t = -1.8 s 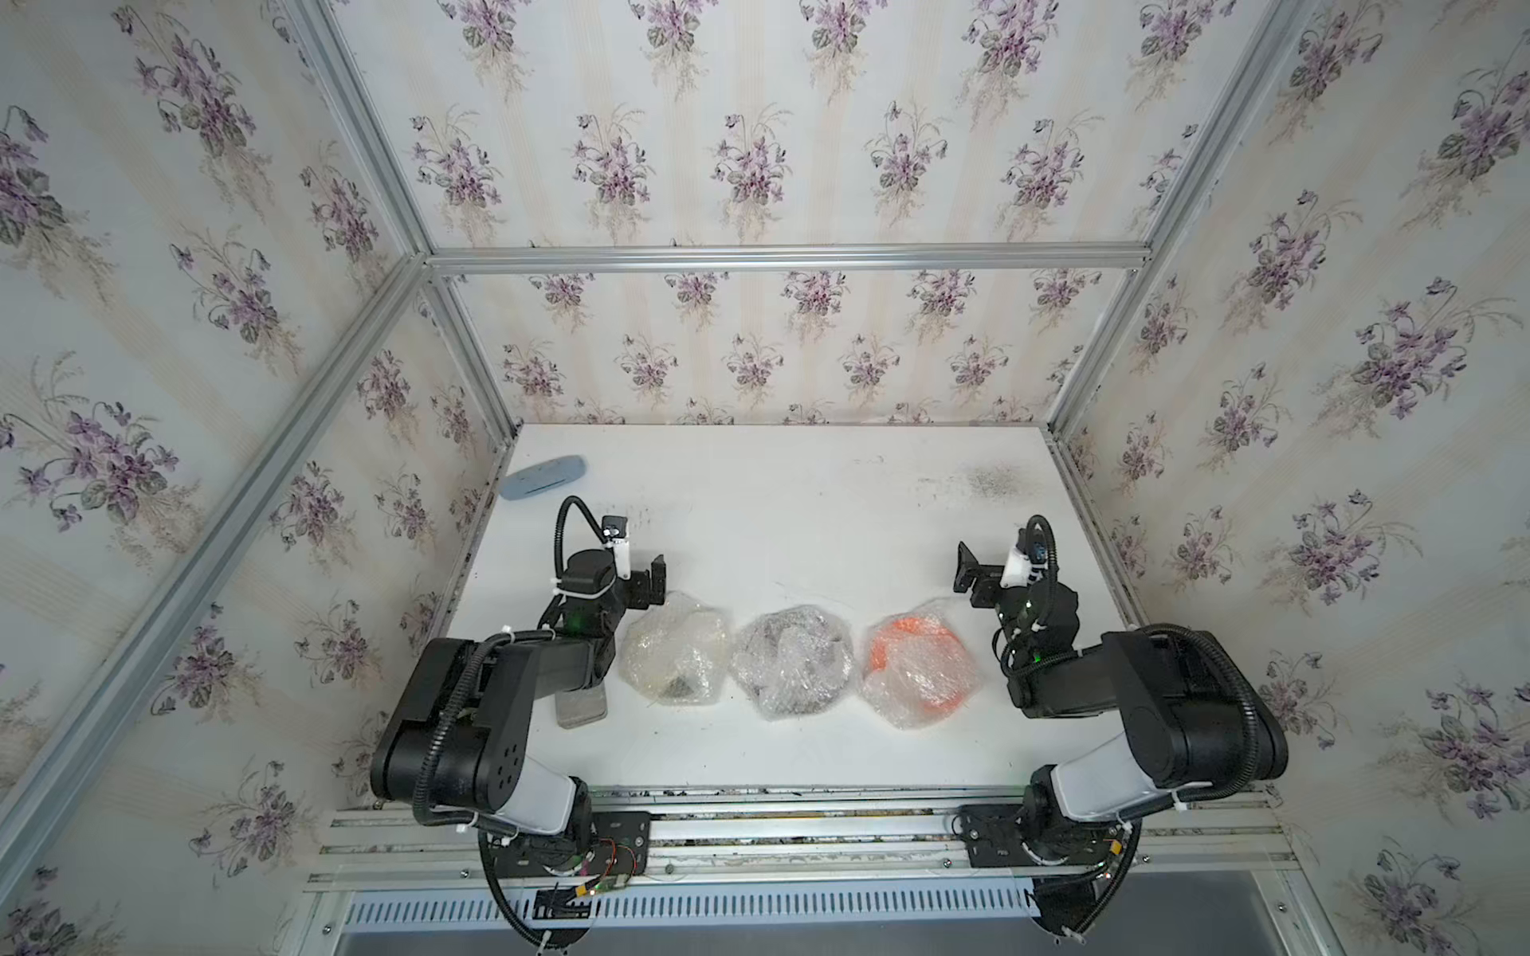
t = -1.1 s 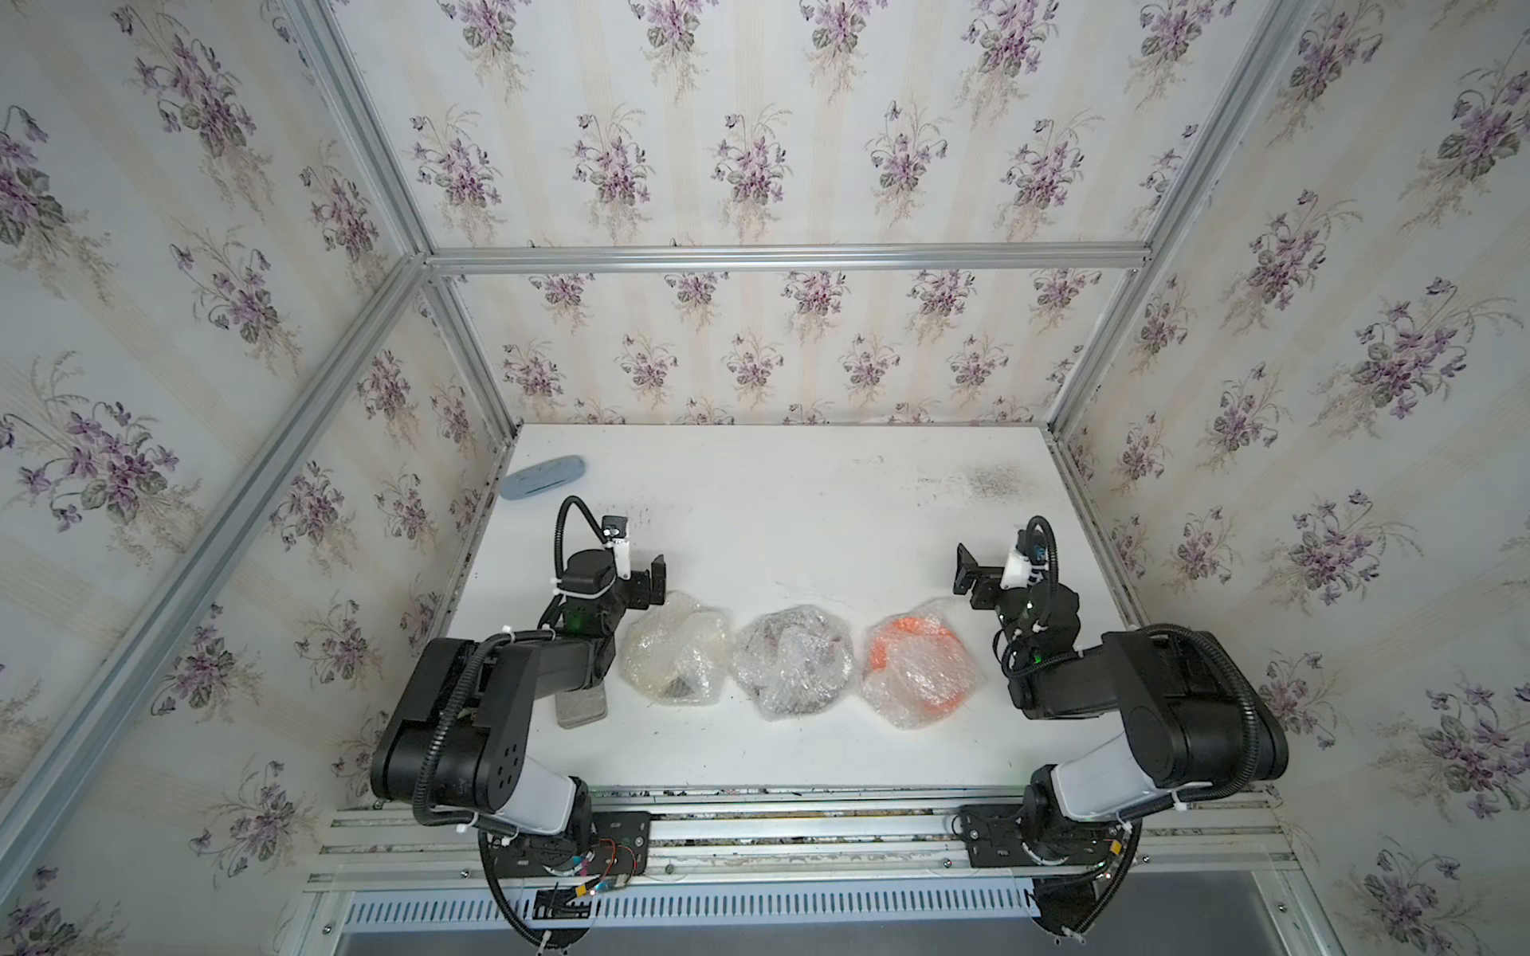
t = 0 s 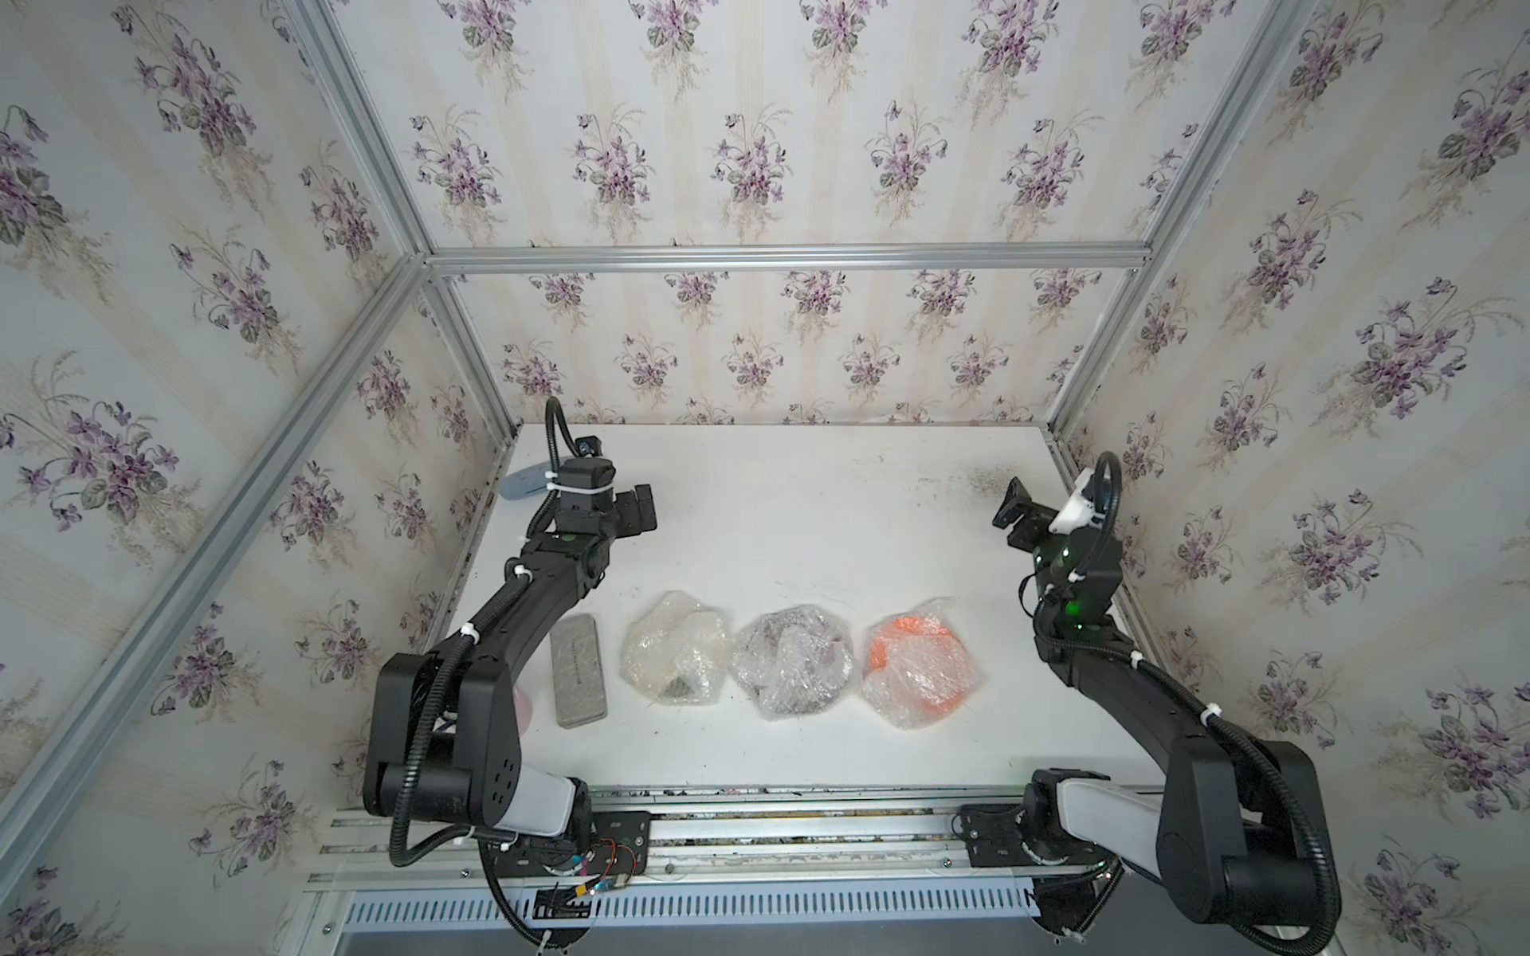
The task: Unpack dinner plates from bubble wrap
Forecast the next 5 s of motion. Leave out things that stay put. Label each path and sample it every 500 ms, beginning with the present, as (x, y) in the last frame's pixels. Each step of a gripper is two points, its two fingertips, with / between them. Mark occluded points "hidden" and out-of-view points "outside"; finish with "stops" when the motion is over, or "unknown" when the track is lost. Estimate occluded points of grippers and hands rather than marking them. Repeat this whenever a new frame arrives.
gray plate in bubble wrap: (791, 660) (791, 660) (791, 660) (791, 660) (791, 660) (791, 660) (786, 660) (772, 640) (772, 621) stops
robot's left gripper: (584, 505)/(643, 496) (620, 520)/(675, 501) (697, 578)/(752, 572) (692, 699)/(749, 693) (716, 718)/(772, 709) (798, 729)/(855, 728) (843, 727)/(900, 720) (825, 679)/(876, 665) (861, 656)/(909, 645) (883, 653)/(922, 643) (892, 649)/(914, 643)
robot's right gripper: (1013, 482)/(1072, 502) (1001, 460)/(1053, 484) (950, 528)/(989, 552) (900, 590)/(940, 608) (910, 665)/(952, 693) (904, 645)/(946, 676) (937, 625)/(981, 657) (929, 656)/(970, 692) (926, 674)/(963, 711) (927, 683)/(959, 716) (928, 688)/(958, 718)

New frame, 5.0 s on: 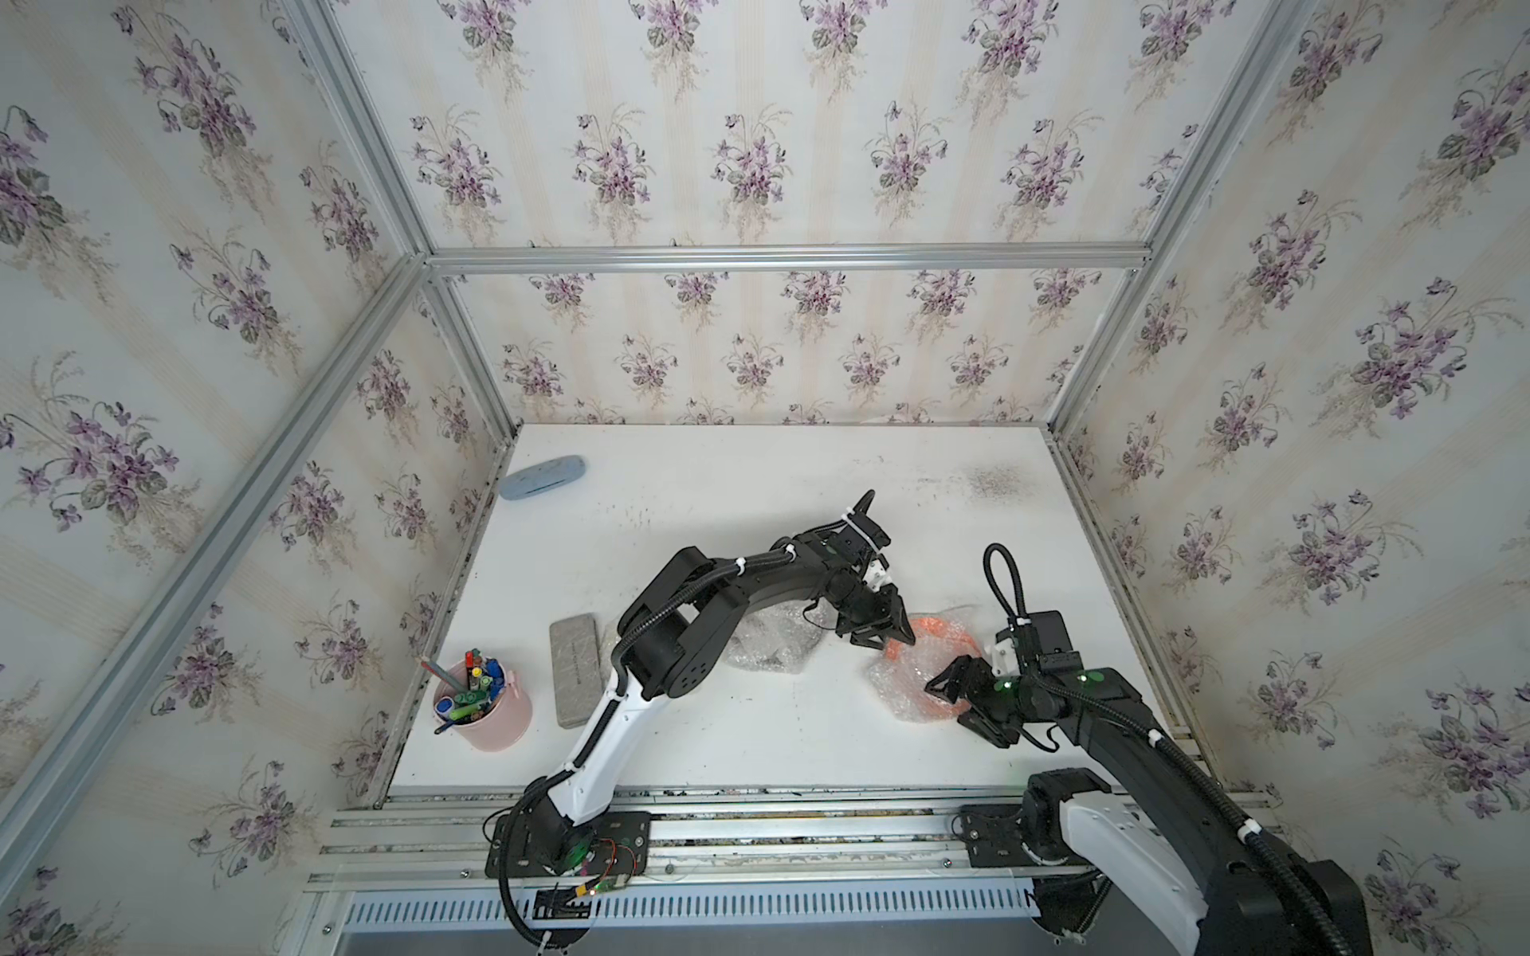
orange plate: (927, 664) (909, 676) (892, 688) (889, 703) (884, 705) (882, 705) (879, 705) stops
clear bubble wrap sheet: (927, 662) (909, 678) (892, 693) (889, 710) (887, 712) (884, 712) (882, 712) stops
robot's left gripper: (892, 649)/(914, 643) (873, 666)/(887, 663) (836, 697)/(860, 693) (815, 724)/(869, 713) (825, 719)/(884, 704) (821, 714)/(880, 699) (808, 703)/(860, 688) (806, 700)/(848, 684) (806, 700)/(843, 686) stops
robot's right gripper: (928, 688)/(958, 718) (926, 679)/(957, 708) (920, 675)/(951, 701) (910, 667)/(941, 691) (905, 665)/(935, 686) (899, 668)/(930, 688) (900, 677)/(931, 698) (900, 680)/(931, 701) (898, 684)/(927, 705) stops

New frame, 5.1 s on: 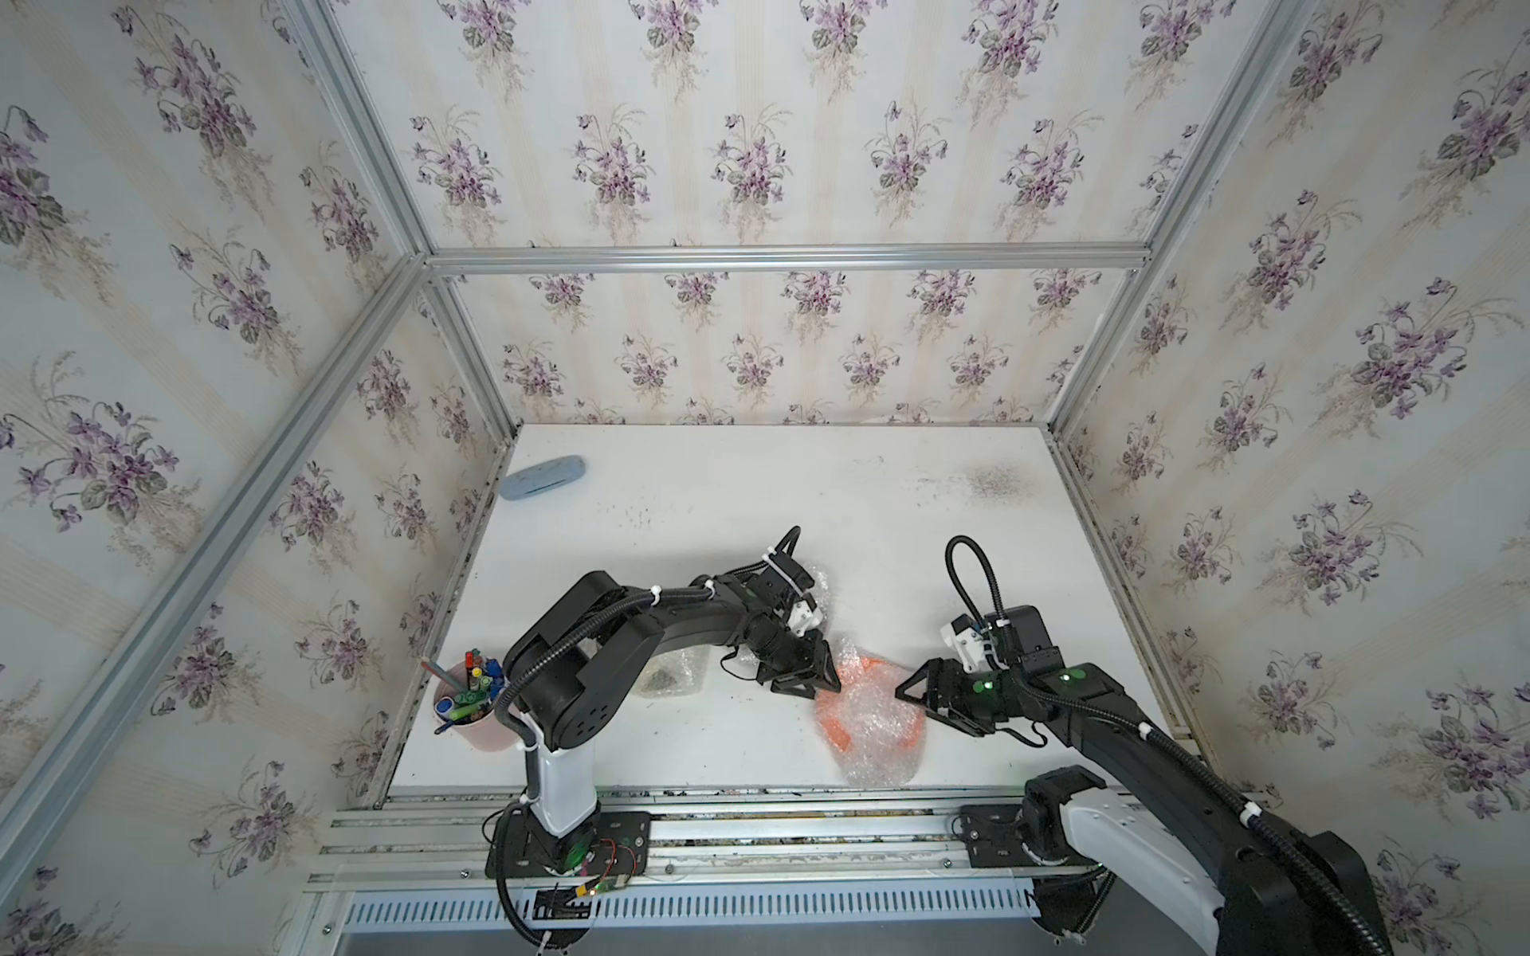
orange plate: (868, 707) (866, 707) (864, 706) (866, 688) stops
clear bubble wrap sheet: (870, 715) (868, 715) (866, 711) (867, 691) (868, 680) stops
robot's left gripper: (814, 695)/(838, 690) (818, 696)/(837, 693) (817, 696)/(826, 695) (819, 677)/(824, 676) (824, 653)/(830, 653) stops
robot's right gripper: (897, 694)/(924, 711) (896, 699)/(922, 715) (894, 702)/(921, 718) (895, 669)/(931, 683) (844, 682)/(890, 683) (853, 679)/(893, 680) (860, 693)/(895, 690) (861, 690)/(889, 686) (852, 696)/(880, 689) (876, 678)/(877, 678) (901, 666)/(902, 666)

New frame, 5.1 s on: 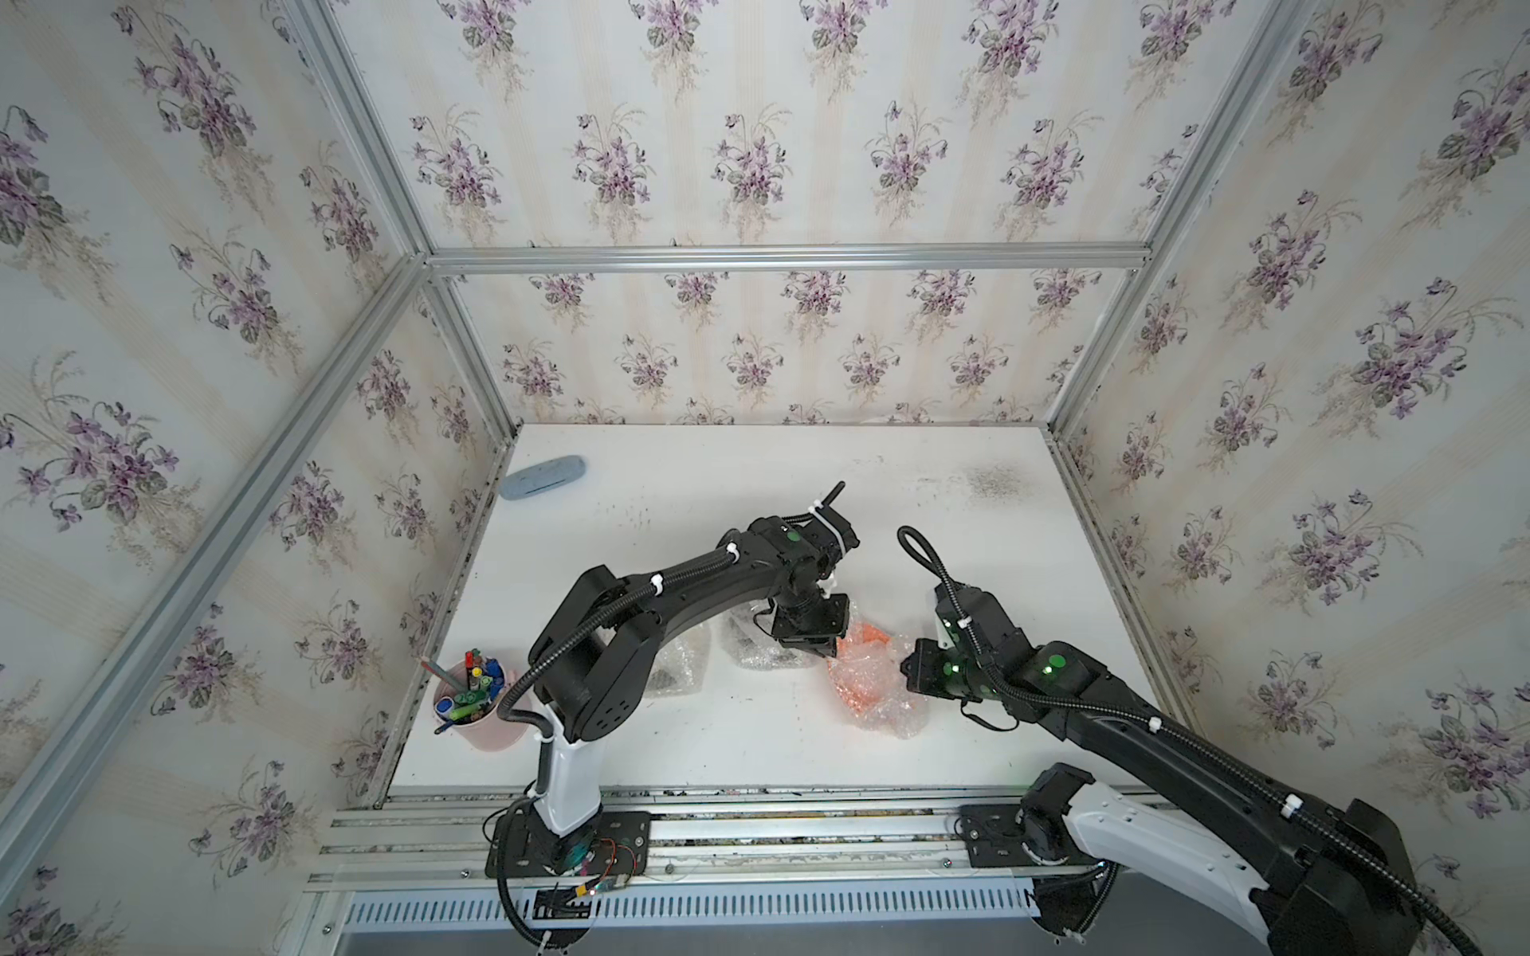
robot's left gripper: (827, 654)/(833, 654) (821, 660)/(827, 659) (808, 664)/(814, 663) (811, 654)/(817, 653) (811, 652)/(817, 651) (823, 642)/(831, 641) (813, 637)/(839, 636) (804, 628)/(845, 626) (769, 641)/(817, 636) (740, 655)/(792, 647) (742, 655)/(797, 645)
robot's right gripper: (905, 666)/(906, 667) (910, 679)/(911, 679) (920, 673)/(921, 673) (930, 680)/(931, 681) (930, 678)/(950, 696) (896, 640)/(924, 647) (915, 665)/(947, 672) (891, 655)/(921, 661) (858, 668)/(891, 665) (894, 672)/(940, 675) (901, 678)/(919, 685)

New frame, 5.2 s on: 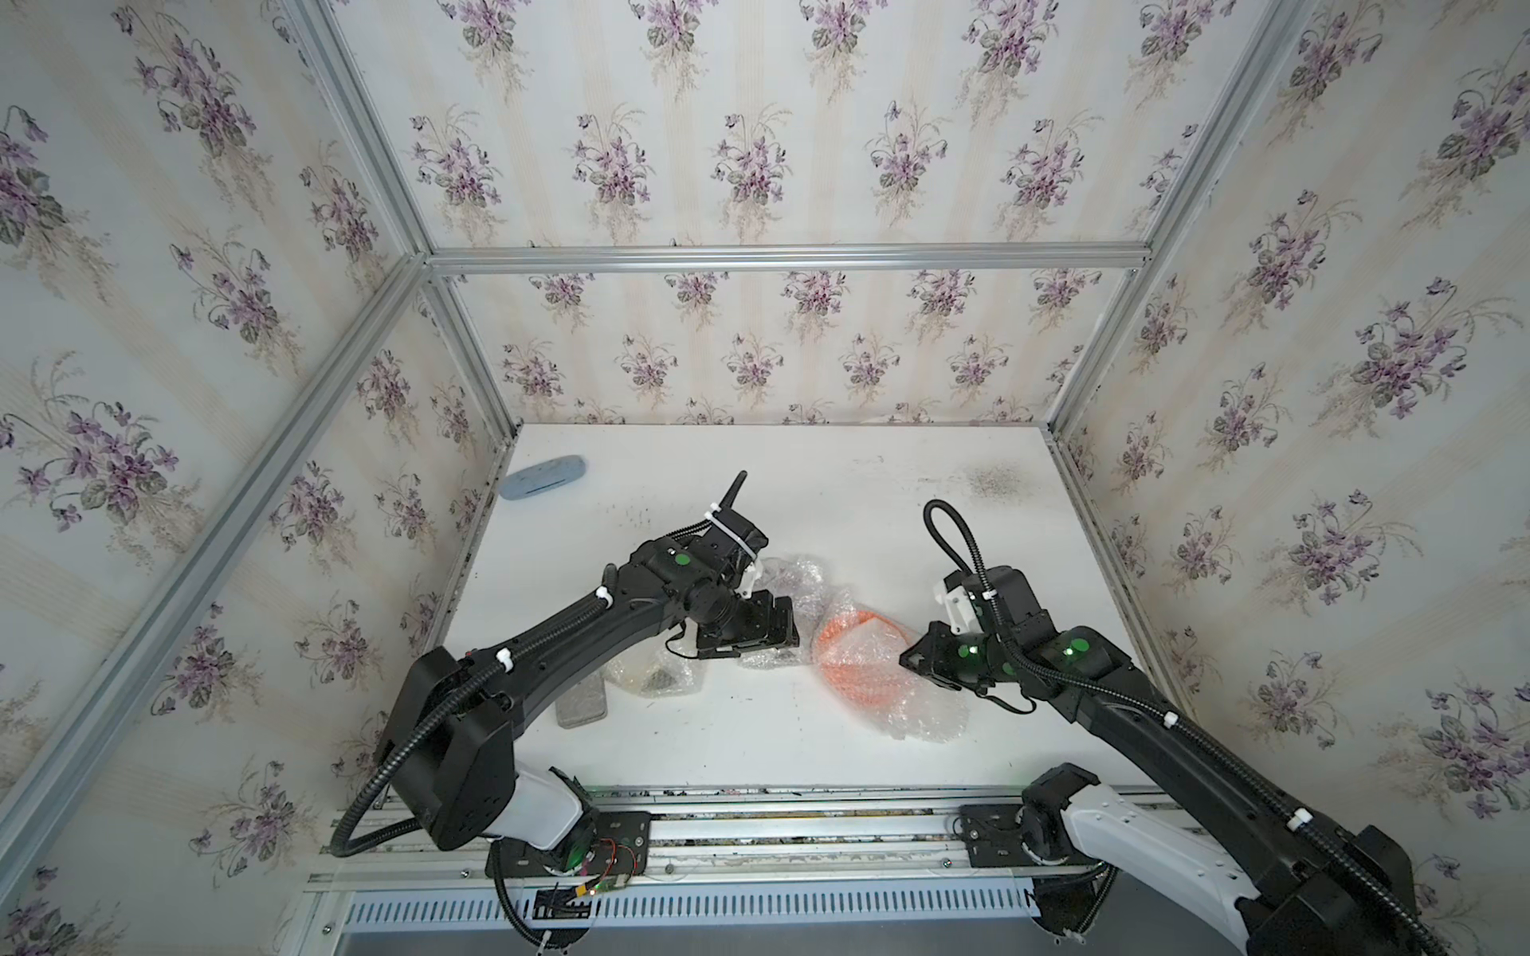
robot's left gripper: (742, 652)/(797, 642) (703, 693)/(762, 680) (728, 687)/(784, 669) (820, 653)/(882, 672) (837, 658)/(890, 701) (832, 672)/(878, 705) (833, 676)/(838, 679) (815, 685)/(819, 687) (792, 674)/(794, 674) (771, 677)/(774, 678) (798, 640)/(859, 661)
robot's right gripper: (902, 661)/(904, 662) (817, 689)/(822, 689) (814, 705)/(840, 698) (891, 673)/(921, 687) (910, 665)/(938, 685) (914, 653)/(936, 676) (918, 654)/(939, 678) (911, 680)/(938, 703) (920, 701)/(951, 722) (916, 697)/(949, 716) (914, 674)/(943, 692)

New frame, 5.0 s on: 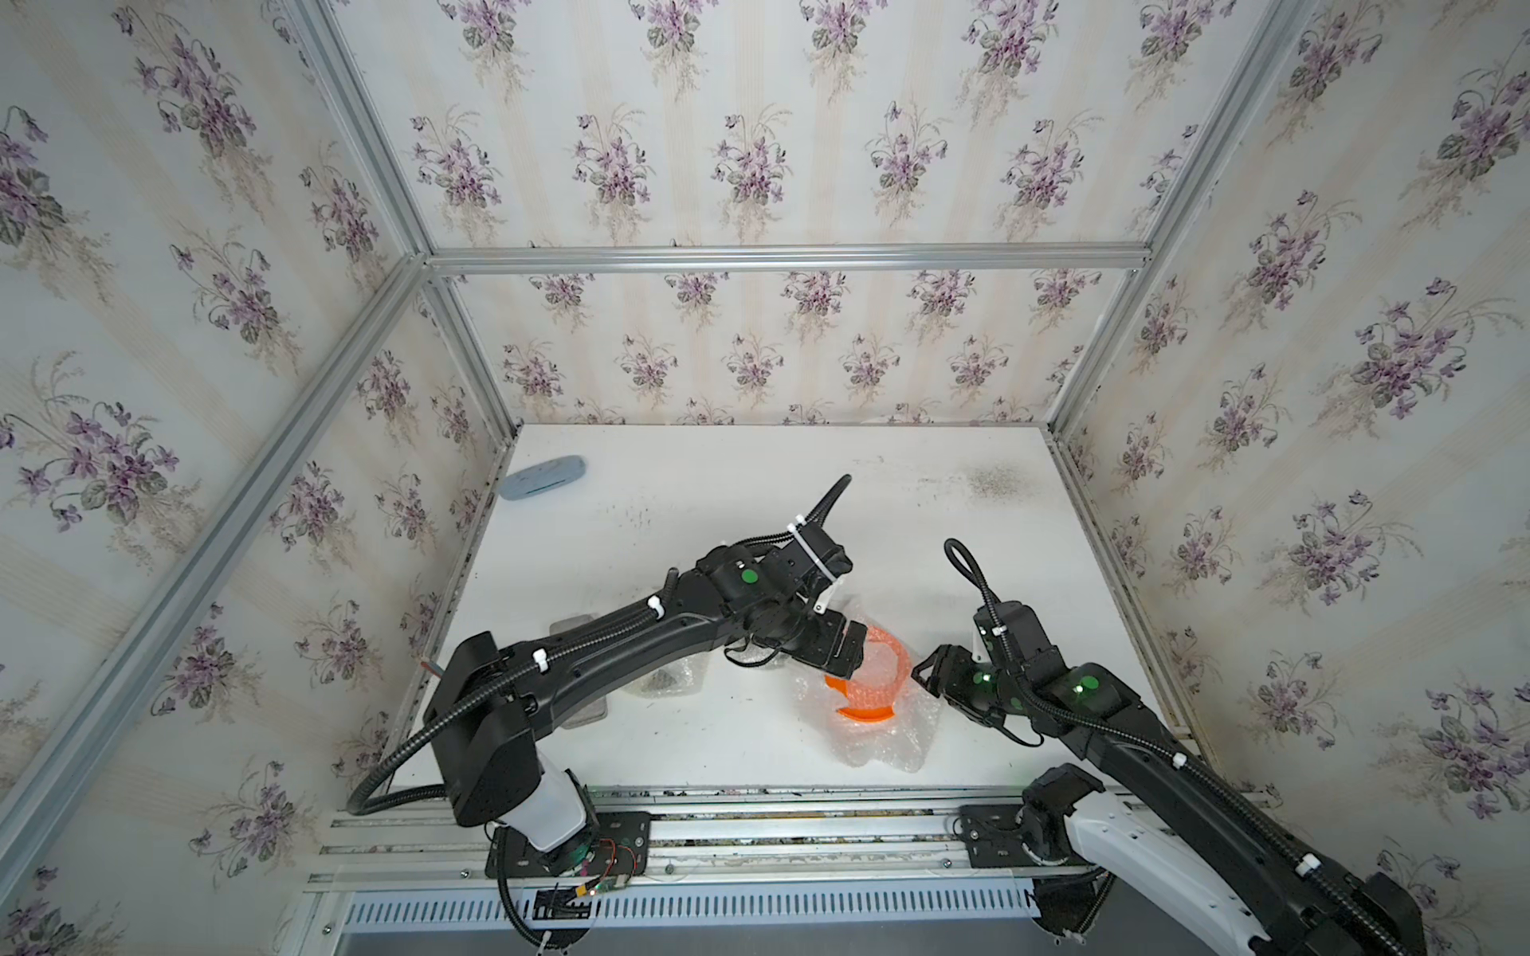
robot's left gripper: (798, 640)/(859, 661) (804, 664)/(859, 706) (795, 666)/(846, 709) (819, 664)/(826, 670) (836, 647)/(844, 652) (814, 644)/(822, 646) (786, 660)/(794, 659) (768, 669)/(806, 662) (782, 621)/(843, 635) (848, 630)/(902, 674) (857, 650)/(904, 702)
robot's right gripper: (914, 673)/(943, 692) (913, 678)/(944, 695) (912, 668)/(941, 685) (919, 679)/(945, 694) (929, 688)/(950, 699) (932, 705)/(952, 717) (932, 698)/(951, 712) (944, 648)/(965, 663) (911, 647)/(931, 661) (941, 678)/(961, 696) (947, 674)/(968, 692)

